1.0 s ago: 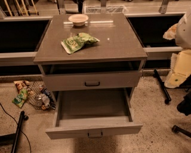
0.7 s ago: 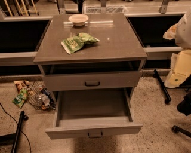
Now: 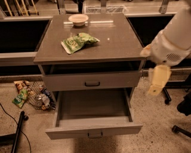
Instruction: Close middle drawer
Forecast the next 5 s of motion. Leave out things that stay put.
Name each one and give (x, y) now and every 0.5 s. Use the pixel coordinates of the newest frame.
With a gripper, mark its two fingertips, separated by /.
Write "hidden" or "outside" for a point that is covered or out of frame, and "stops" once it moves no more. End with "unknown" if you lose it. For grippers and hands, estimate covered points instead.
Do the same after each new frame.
robot gripper with yellow fingers: (141, 54)/(150, 94) (128, 74)/(136, 112) (124, 81)/(131, 118) (119, 96)/(129, 133) (115, 106)/(126, 143) (112, 113)/(123, 149) (108, 121)/(119, 152) (108, 133)/(116, 152) (111, 144)/(113, 149) (114, 140)/(115, 142) (114, 137)/(115, 139)

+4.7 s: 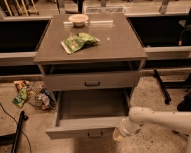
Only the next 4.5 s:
gray drawer with black handle: (94, 112) (94, 111) (94, 110) (94, 108) (93, 103) (93, 101) (93, 98) (93, 94) (92, 91) (92, 89)
robot gripper with yellow fingers: (114, 138)/(115, 139) (114, 137)/(115, 138) (113, 133)/(115, 141) (113, 127)/(116, 145) (113, 119)/(119, 148) (113, 116)/(116, 134) (114, 114)/(115, 117) (115, 108)/(116, 117) (116, 101)/(118, 121) (117, 98)/(120, 123)

